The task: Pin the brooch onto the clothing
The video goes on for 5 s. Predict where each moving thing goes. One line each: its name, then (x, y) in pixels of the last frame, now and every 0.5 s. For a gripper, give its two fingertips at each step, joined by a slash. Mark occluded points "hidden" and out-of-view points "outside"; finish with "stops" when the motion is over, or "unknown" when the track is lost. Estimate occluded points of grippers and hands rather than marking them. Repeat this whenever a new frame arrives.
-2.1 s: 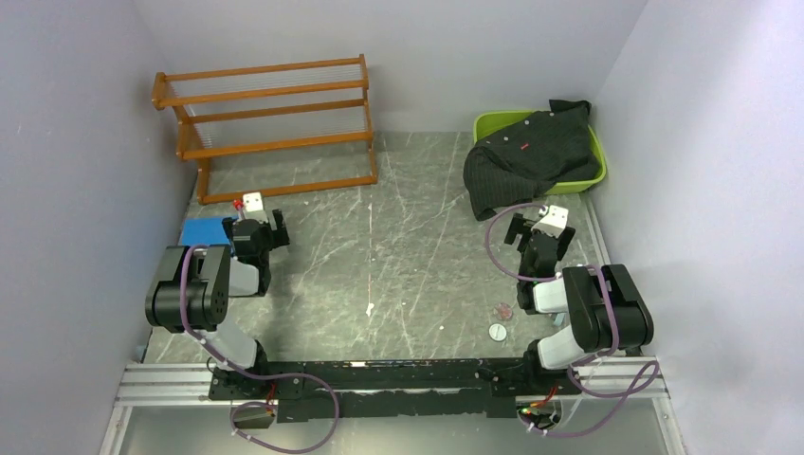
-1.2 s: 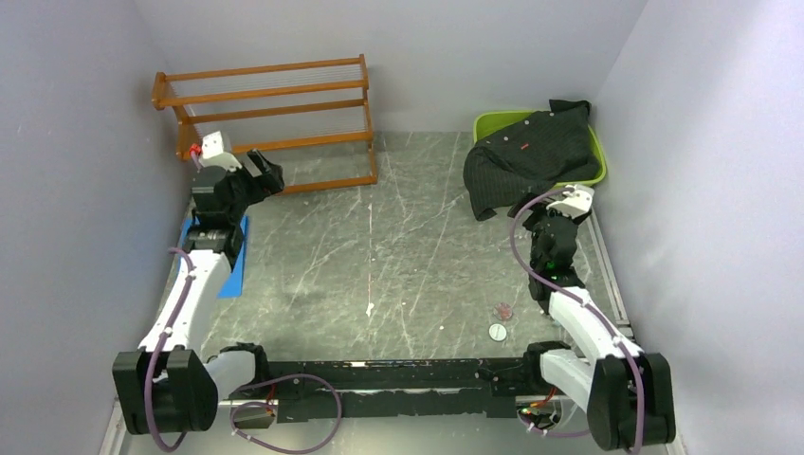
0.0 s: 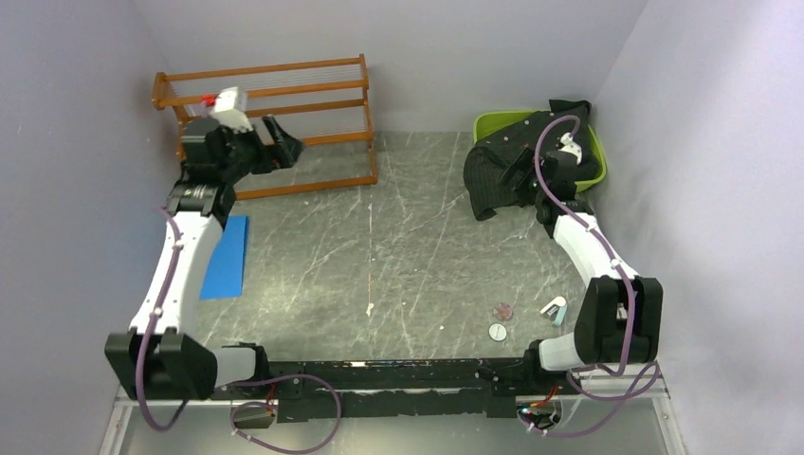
dark pinstriped shirt: (528, 157) (528, 157) (528, 157) (527, 156) (514, 161) (467, 180) (420, 217) (400, 230) (400, 228) (401, 222) (396, 214)
robot's left gripper: (272, 148)/(303, 144) (351, 186)/(382, 201) (352, 206)/(383, 222) (354, 210)/(384, 226) (350, 208)/(381, 223) (306, 186)/(341, 189) (282, 181)/(319, 180) (282, 182)/(319, 180) (312, 197)/(345, 197) (326, 238)/(351, 231) (346, 273)/(346, 273)
robot's right gripper: (502, 174)/(530, 191) (498, 171)/(524, 189) (495, 150)/(522, 164) (492, 169)/(501, 174) (508, 137)/(509, 137) (410, 155)/(410, 155) (373, 155)/(380, 151) (418, 210)/(441, 210) (428, 243)/(431, 244) (428, 207)/(429, 207) (389, 141)/(390, 141)

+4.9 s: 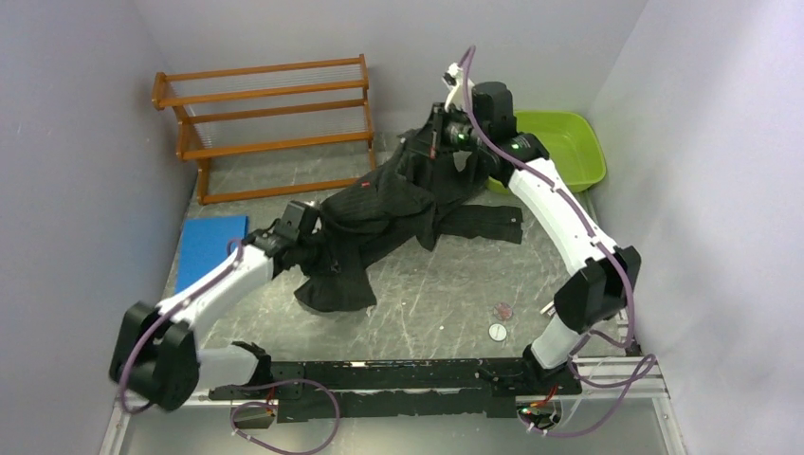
dark pinstriped shirt: (402, 214) (388, 224) (386, 242) (386, 249) (398, 248) (406, 249) (398, 237) (364, 220) (362, 260) (373, 273) (374, 274)
robot's left gripper: (338, 269)/(338, 269) (336, 292)/(358, 296) (320, 280)/(355, 280) (313, 257)/(346, 249) (299, 235)/(331, 226) (339, 223)/(369, 219) (352, 224)/(353, 224) (267, 176)/(271, 175) (305, 183)/(338, 181) (358, 222)/(387, 233) (377, 223)/(392, 231)
robot's right gripper: (407, 146)/(407, 146) (312, 199)/(327, 186) (404, 225)/(429, 219) (434, 246)/(437, 245) (479, 223)/(479, 223) (527, 233)/(527, 233) (519, 216)/(519, 216) (506, 196)/(507, 196) (504, 222)/(505, 222) (500, 253)/(500, 253) (500, 253)/(500, 253)

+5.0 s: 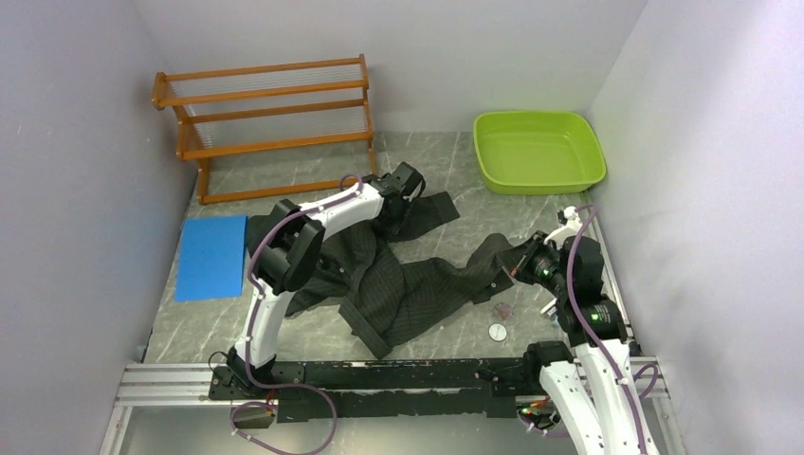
dark pinstriped shirt: (374, 274) (374, 268) (385, 249) (393, 262) (399, 273) (390, 270) (386, 268) stops
robot's left gripper: (380, 224)/(389, 229) (337, 158)/(337, 158) (187, 128)/(187, 128) (170, 124)/(170, 124) (243, 175)/(280, 171) (280, 222)/(315, 213) (337, 276)/(364, 267) (352, 280)/(370, 273) (358, 277)/(359, 276) (350, 281)/(375, 282) (354, 289)/(360, 289)
robot's right gripper: (500, 253)/(500, 253) (512, 221)/(513, 221) (582, 173)/(582, 173) (598, 170)/(599, 171) (496, 163)/(520, 172) (470, 239)/(494, 249) (465, 268)/(475, 274) (468, 263)/(469, 264) (472, 241)/(472, 241) stops

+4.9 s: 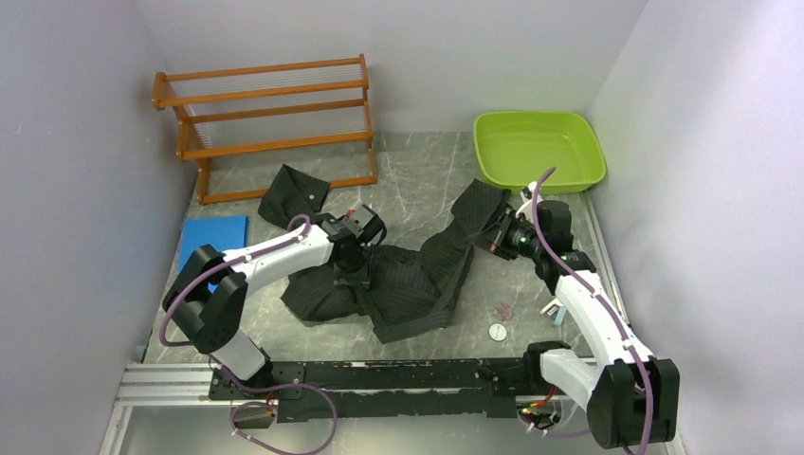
dark pinstriped shirt: (383, 265) (371, 259) (379, 227) (392, 251) (392, 276) (379, 282) (375, 269) stops
robot's left gripper: (352, 289)/(362, 290) (346, 257)/(346, 257) (304, 162)/(304, 162) (297, 141)/(297, 141) (272, 149)/(272, 149) (303, 185)/(303, 185) (295, 168)/(298, 167) (277, 161)/(310, 150) (248, 267)/(271, 243) (262, 290)/(277, 270) (258, 255)/(258, 255)
robot's right gripper: (473, 240)/(473, 240) (473, 218)/(473, 219) (512, 171)/(512, 171) (560, 176)/(560, 175) (540, 168)/(541, 168) (490, 161)/(491, 162) (472, 163)/(472, 164) (454, 144)/(472, 155) (464, 246)/(481, 255) (469, 272)/(480, 277) (468, 268)/(475, 272)

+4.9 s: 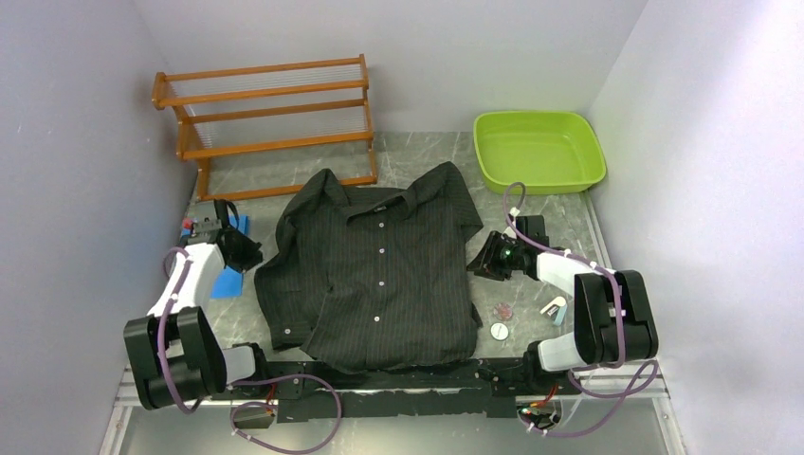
robot's left gripper: (260, 260)/(260, 260) (243, 239)/(263, 220) (274, 249)/(294, 237) (275, 248)/(275, 248) (231, 214)/(259, 200) (243, 272)/(270, 249) (268, 310)/(285, 292) (252, 262)/(252, 262) (161, 262)/(192, 234) (237, 254)/(267, 233) (301, 264)/(330, 249)
robot's right gripper: (468, 268)/(475, 272) (465, 267)/(471, 270) (464, 267)/(471, 270) (464, 267)/(471, 270) (464, 267)/(473, 271) (465, 266)/(474, 269) (466, 267)/(474, 271) (467, 266)/(476, 269) (467, 265)/(479, 269) (472, 274)/(481, 277) (446, 282)/(458, 284)

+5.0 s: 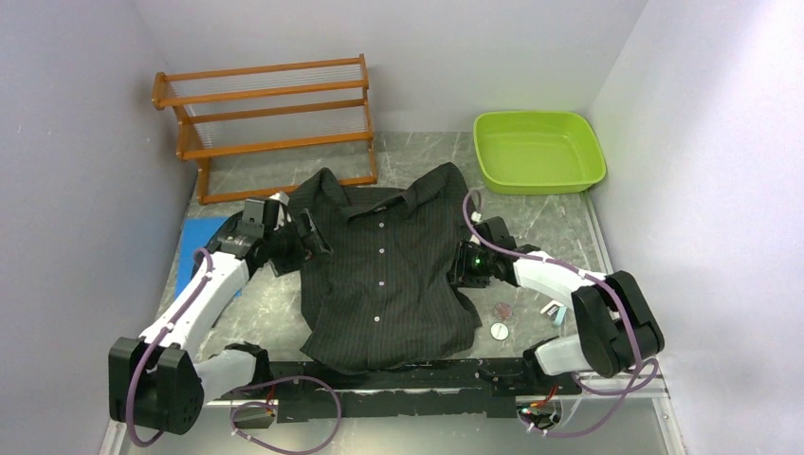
dark pinstriped shirt: (373, 269) (376, 269) (380, 269) (381, 268) (382, 268) (382, 268) (382, 268) (383, 270) (383, 282) stops
robot's left gripper: (302, 265)/(330, 250) (300, 287)/(329, 272) (296, 293)/(325, 278) (290, 293)/(320, 278) (294, 284)/(323, 268) (307, 321)/(334, 300) (321, 329)/(325, 326) (317, 319)/(317, 319) (297, 349)/(309, 341) (288, 301)/(322, 284) (332, 255)/(355, 240)
robot's right gripper: (447, 282)/(458, 284) (475, 271)/(476, 271) (533, 245)/(534, 245) (571, 189)/(596, 213) (481, 221)/(509, 233) (453, 301)/(473, 308) (460, 321)/(462, 322) (465, 322)/(466, 323) (469, 337)/(473, 338) (443, 290)/(472, 294) (415, 231)/(439, 234)

